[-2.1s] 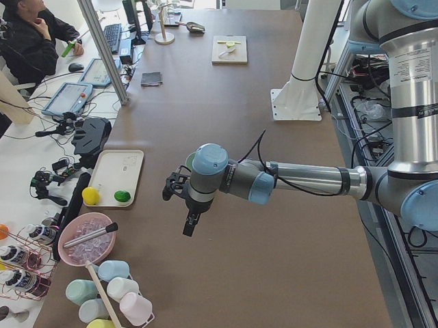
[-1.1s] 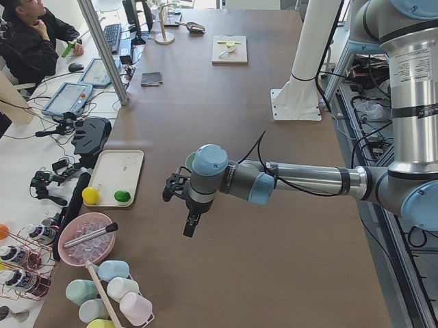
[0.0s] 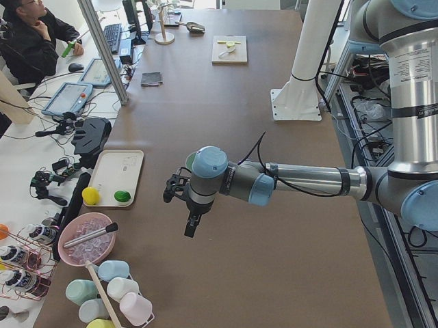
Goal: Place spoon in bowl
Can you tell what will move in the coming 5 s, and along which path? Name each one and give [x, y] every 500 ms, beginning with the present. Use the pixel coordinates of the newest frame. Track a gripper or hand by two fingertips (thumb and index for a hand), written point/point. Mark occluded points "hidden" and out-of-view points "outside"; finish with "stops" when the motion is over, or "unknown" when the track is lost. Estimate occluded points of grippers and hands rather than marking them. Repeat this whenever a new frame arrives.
hand on the left: [32, 27]/[38, 20] [32, 27]/[38, 22] [33, 27]/[38, 23] [33, 27]/[38, 24] [33, 27]/[38, 23] [33, 27]/[38, 23] [34, 27]/[38, 23] [35, 27]/[39, 24] [42, 28]/[47, 29] [50, 28]/[55, 33] [55, 28]/[60, 37]
robot's left gripper: [190, 233]/[198, 211] [190, 232]/[198, 209] [185, 227]/[195, 205] [175, 213]/[188, 194] [177, 194]/[187, 175] [188, 180]/[197, 164] [184, 183]/[194, 167] [183, 181]/[192, 165] [189, 181]/[198, 165] [193, 182]/[202, 167] [197, 171]/[198, 168]
robot's right gripper: [224, 5]/[224, 0] [224, 5]/[224, 1] [224, 5]/[223, 0] [218, 4]/outside [217, 9]/[215, 5] [219, 14]/[215, 11] [219, 18]/[214, 15] [222, 25]/[215, 22] [225, 33]/[218, 30] stops

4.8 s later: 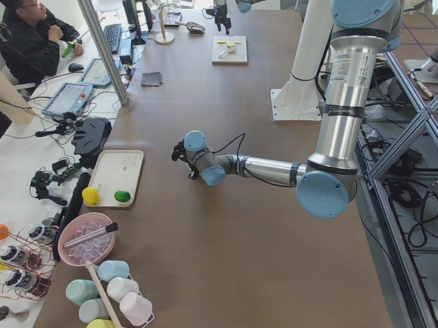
hand on the left: [55, 28]/[60, 36] [55, 29]/[61, 37] [55, 31]/[61, 39] [55, 32]/[61, 40] [55, 33]/[61, 42] [58, 26]/[63, 34] [60, 17]/[66, 24] [64, 20]/[70, 27] stops
robot's left gripper: [196, 177]/[201, 169] [194, 153]/[194, 152] [194, 124]/[194, 123] [200, 106]/[200, 106] [214, 102]/[214, 101] [218, 102]/[218, 101] [216, 102]/[217, 90] [213, 99]/[214, 85] [210, 99]/[212, 85] [209, 99]/[211, 85] [200, 100]/[204, 87]
robot's right gripper: [227, 35]/[219, 32] [226, 36]/[219, 32] [226, 39]/[218, 35] [224, 46]/[216, 41] [224, 47]/[216, 43] [225, 50]/[217, 46] [225, 55]/[217, 50] [224, 55]/[217, 50] [224, 55]/[218, 52] stops

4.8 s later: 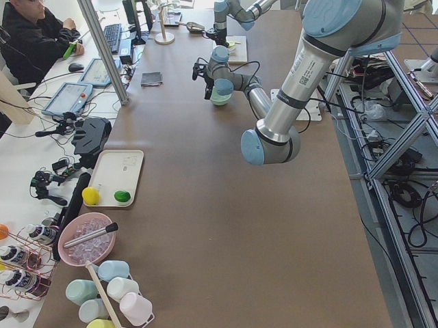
white spoon: [227, 51] [222, 48] [216, 46] [211, 51] [207, 58] [206, 73] [207, 86] [213, 91] [215, 94] stops
robot's left gripper: [206, 99]/[208, 85] [185, 111]/[190, 98] [159, 140]/[165, 126] [156, 170]/[164, 155] [157, 206]/[166, 189] [161, 230]/[169, 209] [161, 233]/[169, 211] [162, 229]/[169, 207] [162, 227]/[170, 206] [163, 224]/[170, 203] [164, 227]/[173, 206]
robot's right gripper: [222, 55]/[220, 54] [220, 51]/[218, 51] [209, 48]/[208, 47] [200, 51]/[199, 49] [196, 65]/[196, 64] [193, 78]/[193, 76] [198, 84]/[198, 82] [204, 88]/[204, 86] [203, 85]/[203, 80] [193, 52]/[193, 45] [205, 24]/[205, 18]

